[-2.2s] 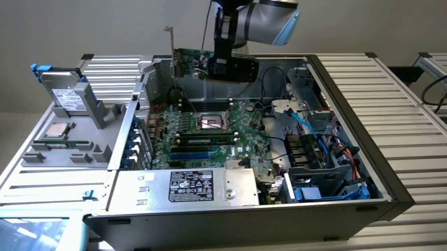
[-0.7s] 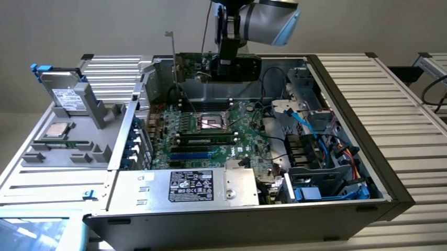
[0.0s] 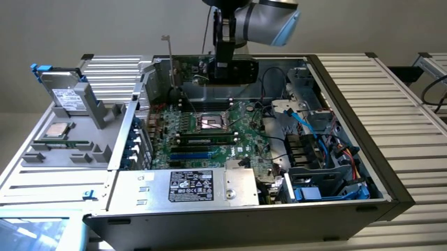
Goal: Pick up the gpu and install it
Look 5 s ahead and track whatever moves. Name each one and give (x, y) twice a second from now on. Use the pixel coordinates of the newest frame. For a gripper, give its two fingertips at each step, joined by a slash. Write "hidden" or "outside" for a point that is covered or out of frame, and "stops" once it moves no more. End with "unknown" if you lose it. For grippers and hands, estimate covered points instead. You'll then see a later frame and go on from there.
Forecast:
graphics card: (215, 70) (213, 73) (211, 77) (209, 83) (206, 89) (203, 94) (201, 99) (198, 102) (195, 105) (194, 110) (193, 114)
gripper: (220, 70)/(221, 76) (220, 73)/(220, 78) (218, 76)/(218, 81) (215, 81)/(216, 87) (213, 87)/(213, 93) (209, 93)/(209, 99) (209, 99)/(209, 105) (205, 102)/(205, 108) (202, 105)/(202, 111) (199, 109)/(199, 115) (199, 113)/(199, 120)

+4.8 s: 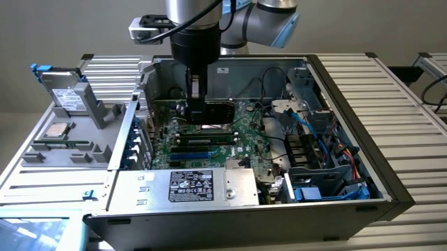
graphics card: (193, 112) (192, 118) (192, 123) (191, 128) (191, 132) (191, 135) (191, 138) (190, 140) (188, 143) (187, 145) (185, 145)
gripper: (199, 112)/(199, 118) (199, 117)/(199, 123) (200, 122)/(199, 129) (200, 127)/(200, 134) (200, 131)/(200, 138) (200, 134)/(200, 141) (199, 137)/(199, 144) (199, 140)/(199, 146) (198, 142)/(197, 149) (196, 145)/(196, 152) (194, 145)/(194, 152)

